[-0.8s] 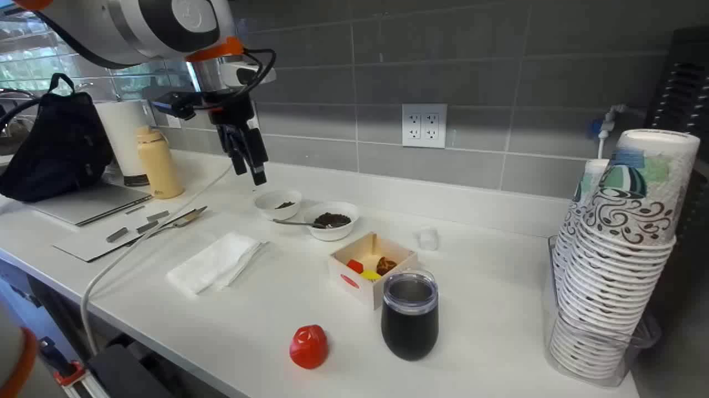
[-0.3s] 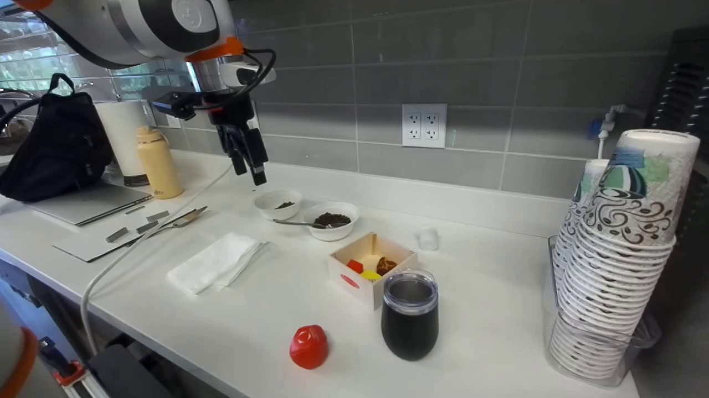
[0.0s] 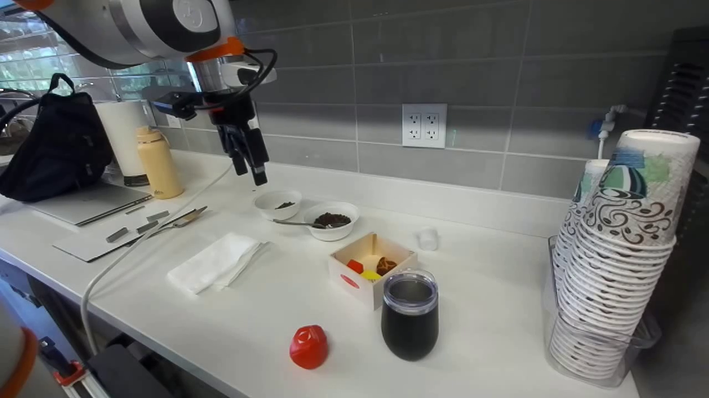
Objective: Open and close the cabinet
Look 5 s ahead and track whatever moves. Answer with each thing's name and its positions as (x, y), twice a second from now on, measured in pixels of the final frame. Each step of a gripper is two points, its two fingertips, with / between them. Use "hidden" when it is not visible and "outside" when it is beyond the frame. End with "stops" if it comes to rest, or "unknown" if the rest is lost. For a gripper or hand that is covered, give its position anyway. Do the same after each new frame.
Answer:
gripper: (262, 183)/(244, 174) (268, 181)/(248, 173) (292, 137)/(270, 137) (329, 17)/(305, 48) outside outside outside outside outside outside outside

